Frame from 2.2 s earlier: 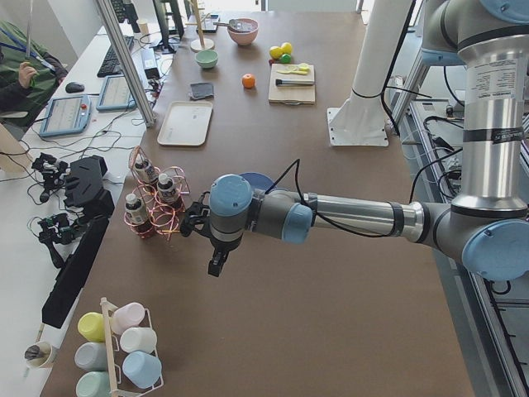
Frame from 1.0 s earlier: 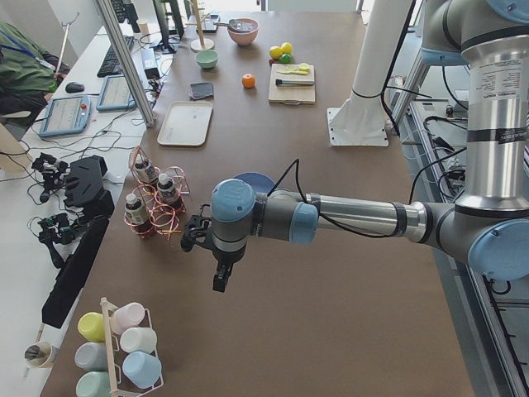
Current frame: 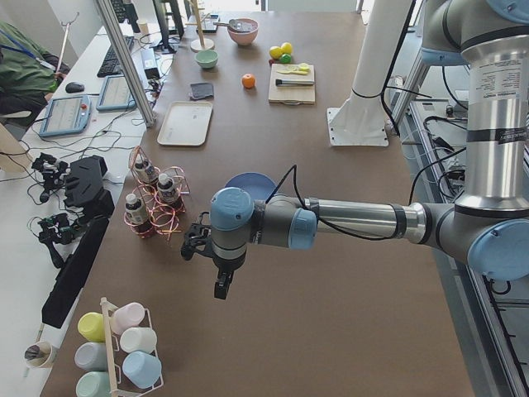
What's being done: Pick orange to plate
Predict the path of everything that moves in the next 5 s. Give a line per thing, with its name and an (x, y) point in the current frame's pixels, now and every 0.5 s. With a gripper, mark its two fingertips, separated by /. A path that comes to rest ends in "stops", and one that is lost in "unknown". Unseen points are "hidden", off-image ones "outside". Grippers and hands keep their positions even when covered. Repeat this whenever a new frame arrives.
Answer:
robot's left gripper: (223, 293)/(232, 263) (224, 294)/(233, 264) (224, 294)/(233, 263) (222, 291)/(231, 261) (213, 281)/(224, 252) (204, 277)/(217, 249) (211, 257)/(221, 231) (227, 236)/(233, 212) (241, 224)/(246, 202) (246, 226)/(251, 206) (248, 228)/(252, 210)

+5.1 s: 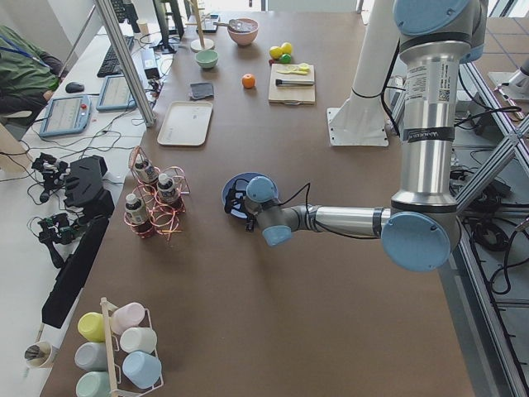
blue plate: (250, 195) (253, 191) (253, 177) (249, 145) (247, 118) (254, 119) (261, 119) stops
robot's left gripper: (249, 227)/(253, 211) (250, 218)/(251, 216) (246, 201)/(246, 200) (242, 164)/(242, 163) (252, 133)/(252, 132) (267, 129)/(267, 129) (268, 133)/(268, 132) (266, 137)/(264, 126) (267, 139)/(263, 122) (266, 138)/(263, 122) (262, 137)/(261, 121)
robot's right gripper: (251, 10)/(252, 3) (251, 9)/(252, 4) (249, 9)/(250, 4) (246, 25)/(247, 19) (245, 45)/(247, 39) (248, 61)/(250, 53) (248, 71)/(250, 63) (247, 79)/(248, 71) (247, 83)/(248, 74) (246, 86)/(247, 78) (245, 86)/(246, 79)

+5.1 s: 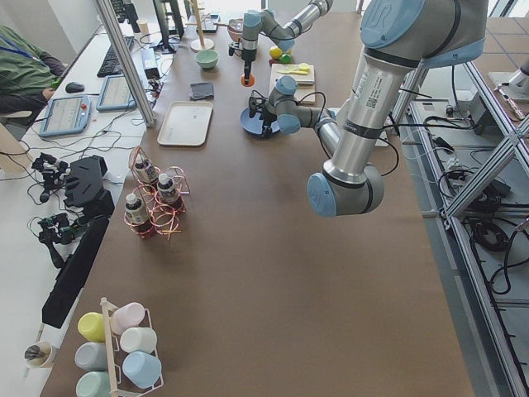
orange: (247, 80) (253, 92) (258, 104) hidden hidden hidden (264, 118) stops
robot's left gripper: (260, 139)/(260, 122) (249, 145)/(254, 131) (242, 158)/(248, 144) (239, 169)/(246, 153) (238, 174)/(243, 157) (233, 194)/(241, 176) (227, 243)/(240, 222) (229, 274)/(241, 248) (232, 285)/(243, 257) stops
robot's right gripper: (245, 86)/(246, 80) (250, 100)/(250, 93) (256, 113)/(256, 105) (261, 121)/(260, 113) (260, 123)/(260, 113) (252, 102)/(254, 93) (251, 66)/(251, 57) (250, 29)/(249, 21) (258, 12)/(257, 4) (263, 8)/(262, 1) (264, 8)/(264, 0)

